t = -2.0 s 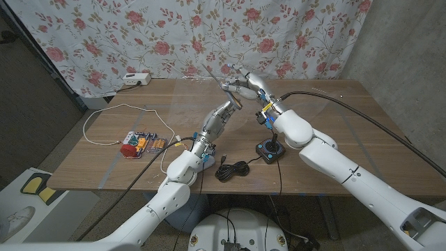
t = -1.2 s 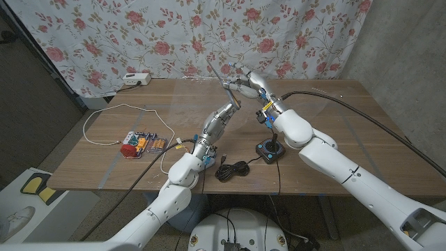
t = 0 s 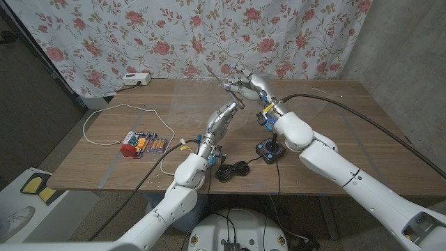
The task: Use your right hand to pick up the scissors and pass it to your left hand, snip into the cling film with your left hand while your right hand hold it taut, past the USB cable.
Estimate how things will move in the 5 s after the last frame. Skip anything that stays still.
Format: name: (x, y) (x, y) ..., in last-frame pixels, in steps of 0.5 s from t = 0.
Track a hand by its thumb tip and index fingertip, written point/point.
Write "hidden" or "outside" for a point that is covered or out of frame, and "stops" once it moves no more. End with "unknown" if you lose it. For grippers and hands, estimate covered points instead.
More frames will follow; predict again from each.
grey-handled scissors: (226, 89) (226, 89) (231, 89) (231, 88) (229, 89) (231, 89) (232, 90) (234, 89) stops
left robot hand: (240, 100)/(237, 107) (241, 101)/(238, 108) (241, 99)/(238, 107) (241, 99)/(238, 108) (242, 100)/(240, 108) (244, 100)/(240, 109) (244, 101)/(241, 109) (246, 102)/(242, 111) (247, 103)/(244, 111) stops
right robot hand: (224, 86)/(231, 66) (225, 86)/(231, 66) (229, 86)/(236, 66) (230, 86)/(237, 66) (227, 88)/(234, 66) (229, 87)/(237, 67) (230, 89)/(238, 68) (232, 87)/(239, 67) (233, 88)/(241, 68) stops

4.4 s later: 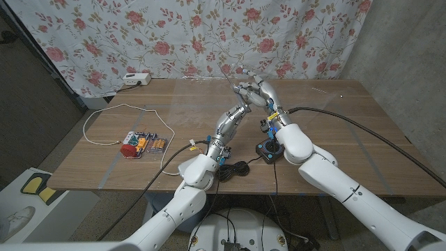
right robot hand: (233, 89)/(242, 69) (234, 90)/(243, 70) (235, 91)/(243, 71) (235, 91)/(244, 72) (234, 92)/(244, 73) (234, 92)/(245, 73) (234, 93)/(245, 73) (234, 93)/(245, 74) (236, 92)/(247, 74) stops

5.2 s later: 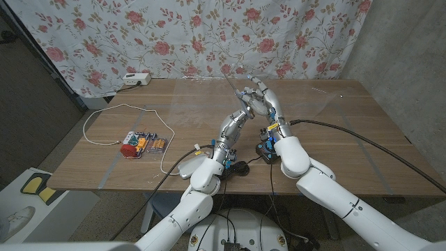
right robot hand: (236, 94)/(248, 76) (236, 95)/(247, 77) (236, 94)/(247, 77) (236, 94)/(248, 77) (237, 94)/(248, 78) (238, 96)/(248, 79) (242, 94)/(252, 80) (246, 93)/(256, 80) (251, 92)/(261, 81) (256, 90)/(266, 80) (262, 89)/(272, 79)

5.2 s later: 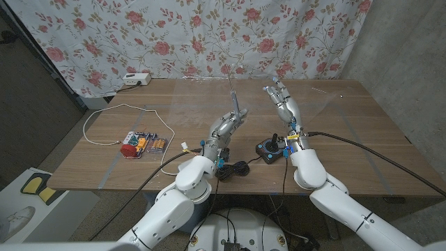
grey-handled scissors: (234, 99) (230, 102) (226, 107) (226, 115) (227, 122) (226, 130) (225, 132) (225, 134) (222, 133) (213, 130) (215, 132)
left robot hand: (247, 109)/(242, 121) (243, 113)/(241, 127) (240, 118)/(239, 135) (240, 125)/(239, 141) (242, 132)/(242, 144) (240, 140)/(238, 151) (235, 140)/(233, 152) (233, 138)/(233, 148) (229, 135)/(231, 147) (220, 125)/(224, 143) (222, 123)/(226, 145)

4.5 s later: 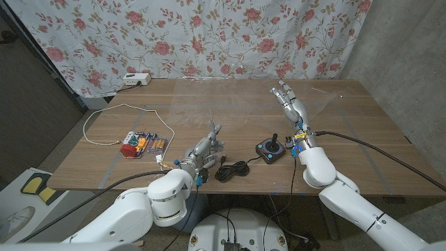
grey-handled scissors: (213, 130) (215, 132) (217, 134) (220, 137) (220, 136) (220, 136) (219, 137) (218, 137) (219, 136) (221, 138) (222, 139)
left robot hand: (220, 125)/(224, 143) (222, 123)/(226, 145) (223, 121)/(229, 146) (225, 119)/(231, 148) (226, 119)/(231, 149) (226, 120)/(231, 150) (226, 121)/(230, 151) (225, 122)/(230, 152) (227, 122)/(230, 152) stops
right robot hand: (270, 91)/(280, 82) (272, 90)/(281, 81) (273, 89)/(282, 80) (274, 89)/(284, 79) (273, 90)/(284, 80) (273, 92)/(284, 81) (269, 93)/(279, 84) (261, 97)/(271, 86) (254, 103)/(264, 86) (249, 109)/(258, 88) (247, 114)/(254, 93)

